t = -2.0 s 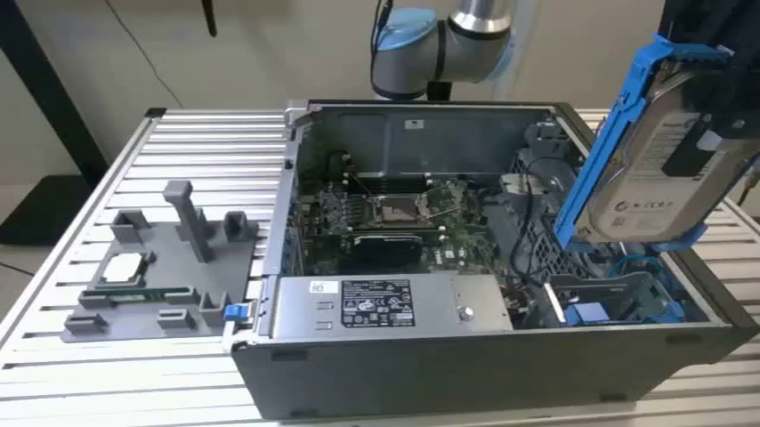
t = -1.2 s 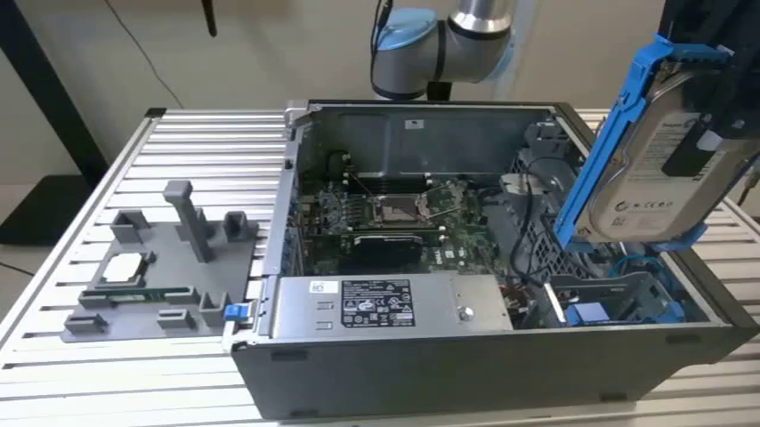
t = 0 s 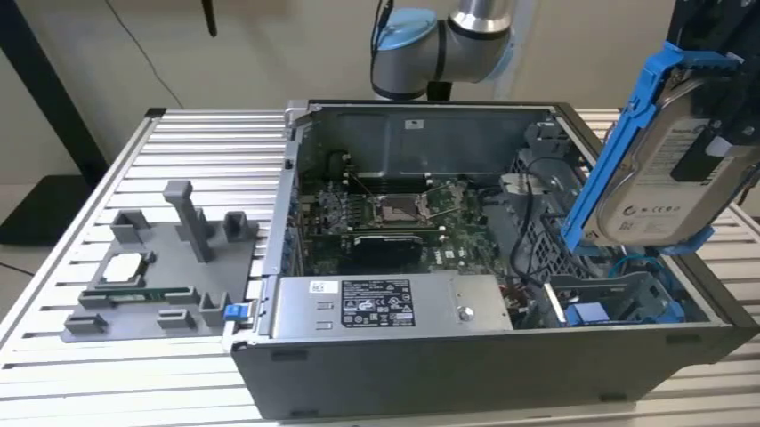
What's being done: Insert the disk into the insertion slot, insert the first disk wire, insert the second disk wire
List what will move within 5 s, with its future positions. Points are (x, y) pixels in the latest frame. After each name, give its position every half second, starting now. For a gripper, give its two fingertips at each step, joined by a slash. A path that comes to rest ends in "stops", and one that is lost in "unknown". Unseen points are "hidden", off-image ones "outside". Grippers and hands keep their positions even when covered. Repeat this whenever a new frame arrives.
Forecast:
hard disk in blue caddy: (677, 158) (680, 163) (681, 168) (680, 174) (680, 180) (679, 186) (678, 191) (677, 196) (675, 200) (673, 205) (670, 211)
gripper: (675, 166)/(675, 166) (678, 171)/(678, 171) (677, 174)/(677, 174) (676, 179)/(676, 179) (673, 186)/(673, 186) (673, 193)/(673, 193) (673, 197)/(673, 197) (669, 199)/(669, 199) (669, 202)/(669, 202) (667, 208)/(667, 208) (663, 214)/(663, 214)

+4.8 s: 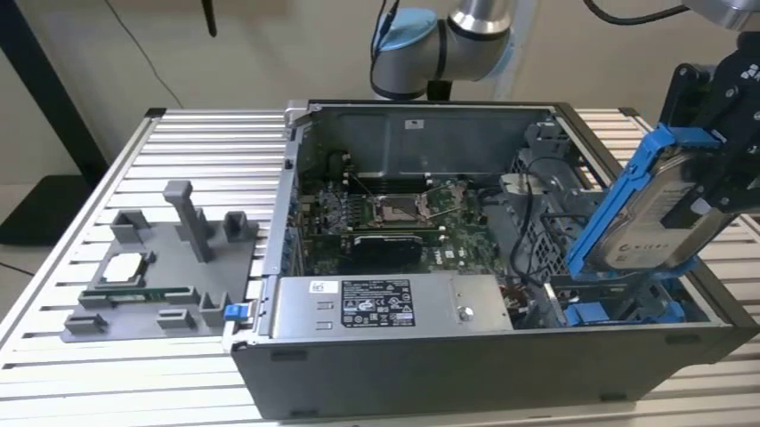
hard disk in blue caddy: (671, 209) (668, 216) (664, 224) (659, 232) (655, 237) (650, 240) (645, 244) (640, 249) (629, 260) (613, 280) (591, 310)
gripper: (665, 212)/(665, 212) (660, 217)/(660, 217) (656, 226)/(656, 226) (654, 234)/(654, 234) (649, 239)/(649, 239) (645, 242)/(645, 242) (641, 245)/(641, 245) (635, 251)/(635, 251) (631, 257)/(631, 257) (617, 212)/(666, 291) (620, 207)/(670, 287)

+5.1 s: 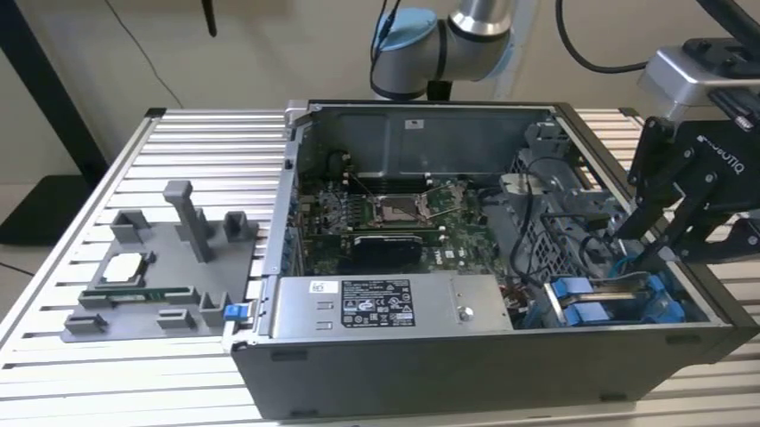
gripper: (621, 206)/(671, 285) (619, 198)/(669, 276) (609, 189)/(656, 263) (597, 180)/(641, 251) (587, 177)/(628, 246) (586, 180)/(627, 249) (583, 180)/(624, 248) (582, 181)/(624, 248) (589, 201)/(611, 236) (601, 222)/(601, 222) (602, 224)/(602, 224)

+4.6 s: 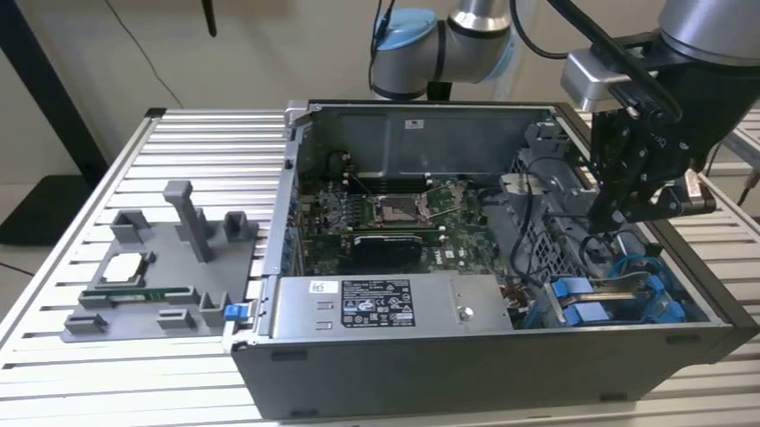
gripper: (602, 222)/(602, 222) (603, 226)/(603, 226) (608, 237)/(608, 237) (614, 248)/(614, 248) (620, 256)/(620, 256) (625, 262)/(625, 262) (630, 266)/(630, 266) (633, 268)/(633, 268) (631, 269)/(631, 269) (637, 271)/(637, 271) (640, 272)/(640, 272)

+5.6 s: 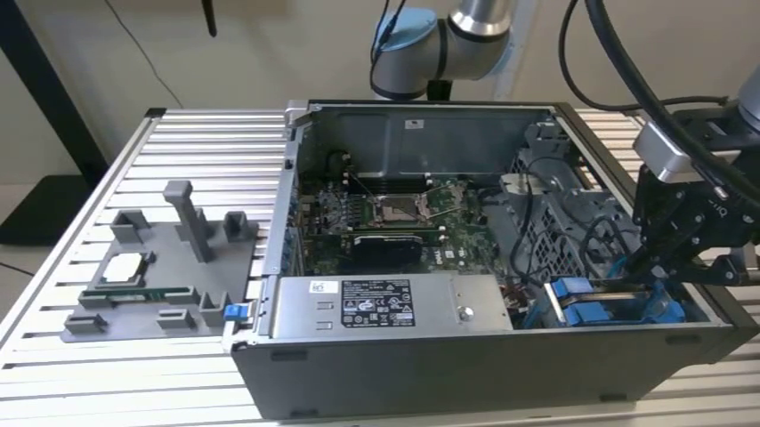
gripper: (638, 274)/(638, 274) (637, 273)/(637, 273) (635, 273)/(635, 273) (634, 273)/(634, 273) (633, 273)/(633, 273) (633, 273)/(633, 273) (632, 272)/(632, 272) (633, 274)/(633, 274) (632, 276)/(632, 276) (630, 279)/(630, 279) (619, 238)/(655, 312)

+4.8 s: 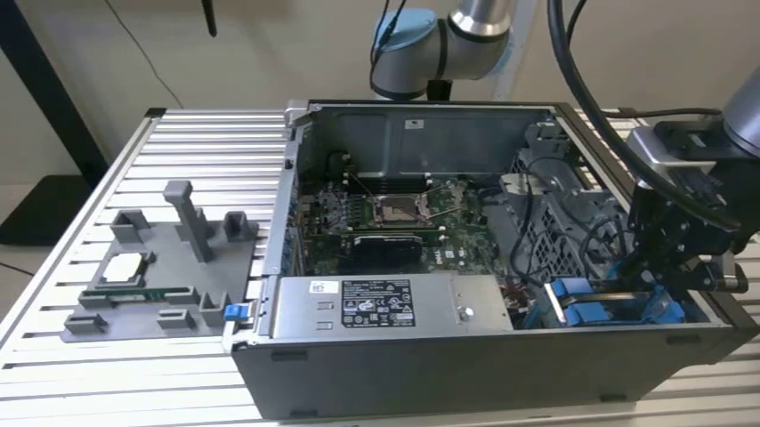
gripper: (629, 280)/(629, 280) (624, 231)/(661, 305) (632, 218)/(672, 293) (639, 206)/(681, 282) (642, 200)/(685, 275) (647, 196)/(690, 269) (652, 198)/(695, 270) (651, 201)/(693, 273) (649, 204)/(691, 275) stops

